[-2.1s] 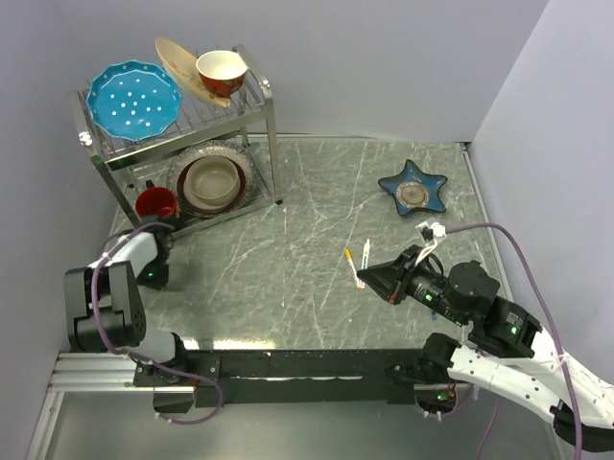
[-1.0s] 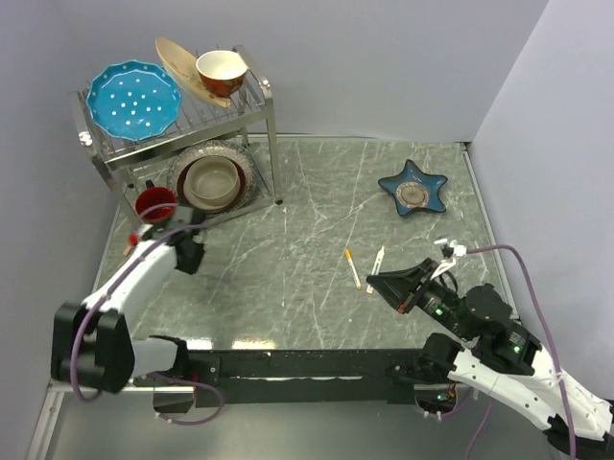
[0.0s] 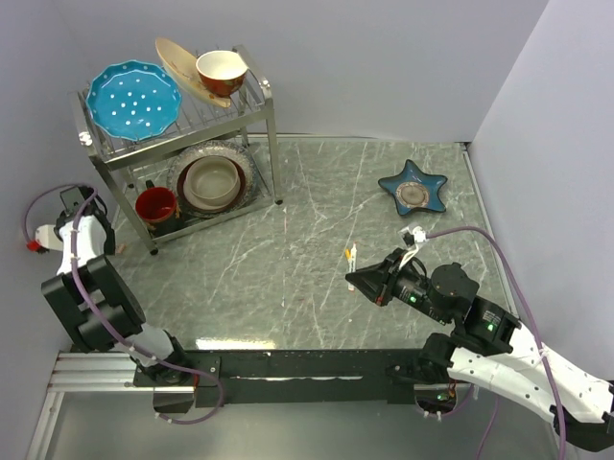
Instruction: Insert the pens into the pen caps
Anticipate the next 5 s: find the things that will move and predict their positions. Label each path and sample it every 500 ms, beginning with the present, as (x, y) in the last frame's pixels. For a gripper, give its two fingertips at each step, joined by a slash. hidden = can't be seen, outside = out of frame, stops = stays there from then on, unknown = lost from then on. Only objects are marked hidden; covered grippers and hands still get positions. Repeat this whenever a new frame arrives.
white pen with pink tip: (352, 266) (352, 265) (355, 265) (357, 265) (358, 267) (367, 269) (370, 271) (376, 272) (380, 272) (383, 271) (390, 272)
robot's left gripper: (107, 254)/(107, 248) (104, 249)/(104, 249) (112, 243)/(112, 243) (118, 244)/(118, 244) (128, 253)/(128, 253) (123, 263)/(123, 261) (120, 259)/(124, 249) (110, 250)/(115, 240) (116, 258)/(121, 250) (117, 259)/(121, 253) (125, 262)/(125, 262)
robot's right gripper: (347, 274)/(348, 273) (347, 273)/(348, 272) (349, 272)/(350, 272) (351, 272)/(352, 271) (352, 273)/(353, 272) (360, 276)/(361, 275) (363, 277)/(364, 277) (367, 279)/(367, 278) (372, 279)/(373, 278) (375, 278)/(376, 277) (380, 278)/(381, 278)

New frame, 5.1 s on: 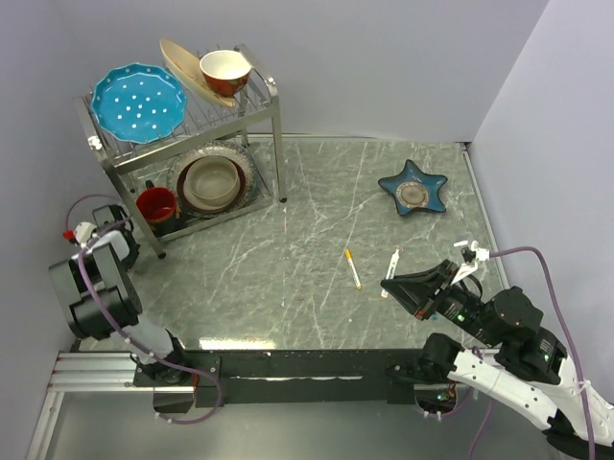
white pen with pink tip: (390, 272) (393, 274) (354, 281) (324, 290) (312, 291) (310, 289) (311, 287) (312, 287) (314, 287) (313, 287) (309, 278)
pink pen cap: hidden hidden hidden (272, 255) (304, 243) (310, 248) (310, 249) (311, 251) (312, 252) (310, 253) (307, 252)
robot's left gripper: (128, 266)/(128, 265) (162, 281)/(162, 281) (200, 273)/(200, 273) (278, 253)/(278, 253) (307, 248)/(307, 248) (309, 250)/(309, 250) stops
robot's right gripper: (382, 279)/(383, 278) (385, 281)/(386, 280) (351, 282)/(352, 281) (321, 300)/(322, 300) (309, 297)/(309, 296) (307, 298)/(308, 297) (307, 294)/(307, 294) (309, 294)/(310, 294) (310, 295)/(311, 295) (310, 294)/(311, 294) (305, 285)/(306, 285)

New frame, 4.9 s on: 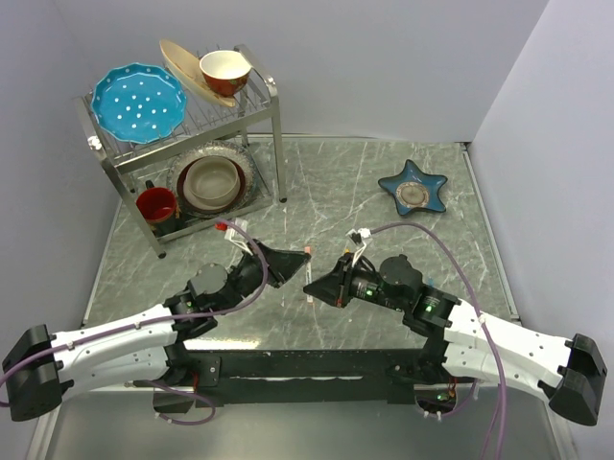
white pen with pink tip: (309, 279) (313, 274) (318, 279) (318, 291) (318, 296) (318, 303) (313, 285) (320, 277) (320, 278) (307, 276) (294, 273)
pink pen cap: (307, 252) (311, 249) (317, 253) (317, 267) (316, 272) (313, 279) (306, 261) (312, 253) hidden hidden hidden
robot's left gripper: (308, 255)/(308, 255) (303, 264)/(310, 267) (300, 249)/(313, 262) (311, 247)/(322, 260) (315, 252)/(320, 259) (317, 272)/(317, 272) (308, 252)/(308, 252) (318, 248)/(318, 249) (323, 239)/(323, 239) (306, 233)/(307, 233) (292, 250)/(293, 250)
robot's right gripper: (305, 286)/(306, 285) (309, 282)/(310, 281) (315, 287)/(315, 285) (313, 298)/(313, 296) (313, 302)/(313, 301) (314, 308)/(314, 307) (310, 284)/(310, 283) (316, 279)/(317, 278) (324, 272)/(325, 271) (351, 268)/(365, 257) (378, 258)/(400, 266)

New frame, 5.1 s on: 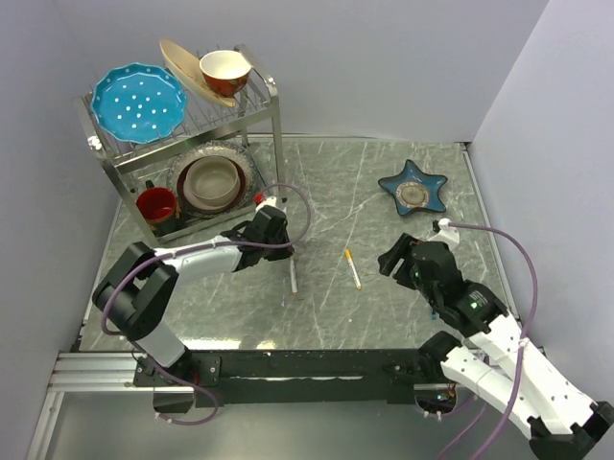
blue pen: (433, 300) (433, 300) (433, 300) (433, 300) (433, 300) (421, 297) (405, 288) (385, 271) (355, 262) (322, 257) (305, 251)
robot's left gripper: (290, 251)/(293, 251) (273, 247)/(299, 244) (268, 236)/(296, 238) (246, 242)/(276, 246) (245, 242)/(275, 248) (243, 241)/(273, 247) (242, 241)/(272, 246) (257, 250)/(282, 259) (297, 262)/(308, 266) (311, 259)/(319, 265) (322, 263)/(322, 263)
robot's right gripper: (381, 257)/(403, 267) (411, 257)/(429, 272) (444, 267)/(456, 284) (432, 272)/(443, 285) (425, 273)/(437, 284) (424, 277)/(431, 282) (419, 277)/(419, 277) (394, 257)/(394, 257) (358, 233)/(358, 233) (329, 228)/(329, 228) (324, 227)/(324, 227)

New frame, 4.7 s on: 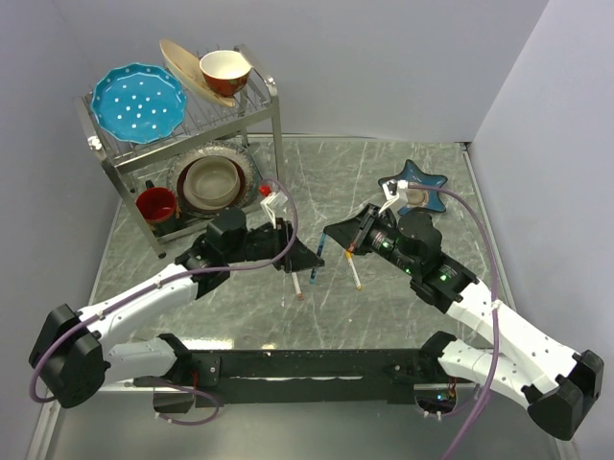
blue pen: (318, 257) (293, 246) (269, 243) (251, 244) (246, 241) (245, 241) (245, 241) (245, 241) (244, 241) (245, 242) (266, 259)
robot's left gripper: (316, 258)/(323, 262) (308, 256)/(308, 256) (269, 248)/(269, 248) (263, 249)/(264, 250) (255, 244)/(255, 245) (254, 244)/(255, 244) (254, 244)/(255, 245) (254, 245)/(255, 245) (253, 245)/(254, 245) (254, 245)/(254, 245) (273, 259)/(274, 259)
robot's right gripper: (326, 228)/(326, 228) (322, 222)/(335, 222) (336, 185)/(341, 187) (322, 187)/(324, 188) (317, 205)/(319, 205) (317, 221)/(319, 221) (328, 239)/(332, 238) (333, 220)/(341, 221) (329, 224)/(337, 224) (330, 230)/(336, 229) (334, 235)/(336, 235)

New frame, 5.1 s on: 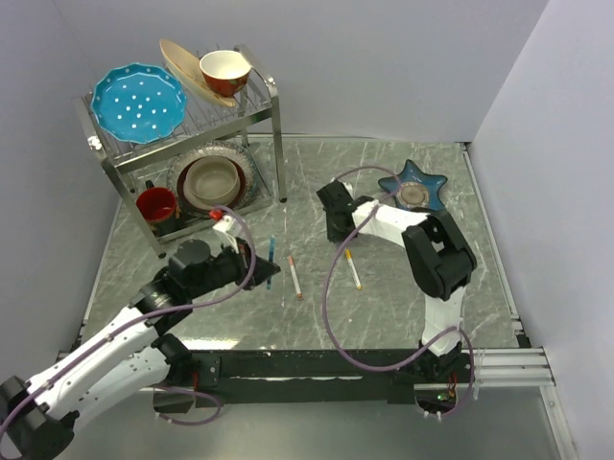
blue pen: (271, 263) (288, 275) (303, 279) (311, 276) (310, 276) (309, 280) (304, 274) (296, 279) (294, 283) (298, 293) (301, 295)
clear blue pen cap: hidden hidden (316, 243) (313, 238) (312, 241) (312, 252) (306, 252) (299, 258) (297, 263) (304, 272) (309, 275)
robot's left gripper: (278, 266)/(278, 267) (297, 284)/(297, 285) (312, 284)/(312, 284) (318, 282)/(318, 282) (317, 281)/(318, 281) (317, 285)/(317, 285) (312, 276)/(313, 276) (303, 283)/(304, 283) (302, 290)/(302, 291) (305, 298)/(305, 298) (308, 300)/(308, 300)
robot's right gripper: (336, 239)/(338, 239) (333, 250)/(336, 250) (323, 242)/(325, 242) (315, 235)/(317, 235) (314, 238)/(316, 238) (313, 250)/(315, 250) (306, 256)/(318, 257) (295, 243)/(309, 238) (289, 248)/(296, 244) (302, 259)/(302, 259) (305, 264)/(306, 264)

